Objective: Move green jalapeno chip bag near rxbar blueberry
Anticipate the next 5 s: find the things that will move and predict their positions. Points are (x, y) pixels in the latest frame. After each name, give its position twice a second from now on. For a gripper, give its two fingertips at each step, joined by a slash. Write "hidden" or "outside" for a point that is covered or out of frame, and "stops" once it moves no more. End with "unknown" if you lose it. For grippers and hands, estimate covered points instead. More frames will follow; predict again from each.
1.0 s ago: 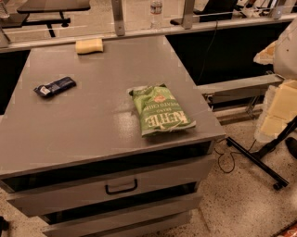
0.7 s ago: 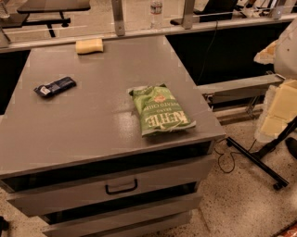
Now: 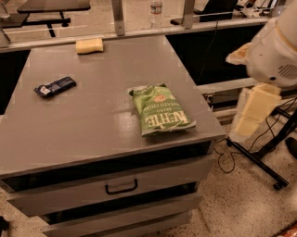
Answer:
green jalapeno chip bag: (159, 110) (159, 110) (159, 110) (159, 110) (160, 111) (158, 108) (154, 104) (143, 94) (125, 80) (112, 71) (100, 68)
robot gripper with yellow fingers: (235, 138)/(227, 60) (200, 138)/(198, 67) (177, 140)/(183, 77) (171, 137)/(179, 87) (168, 130)/(173, 102) (166, 123)/(170, 111) (162, 112)/(165, 106) (152, 98)/(154, 92) (131, 82)/(134, 77) (116, 73)/(119, 68) (104, 71)/(107, 66)

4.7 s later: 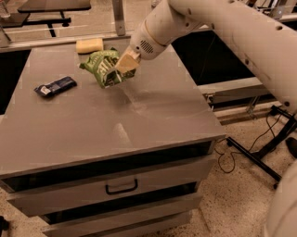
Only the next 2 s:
green jalapeno chip bag: (108, 68) (95, 68) (87, 75) (83, 82) (81, 83)
robot gripper with yellow fingers: (111, 70)/(114, 65) (101, 71)/(103, 66) (91, 78)/(94, 73) (90, 89)/(97, 73) (106, 100)/(123, 56)

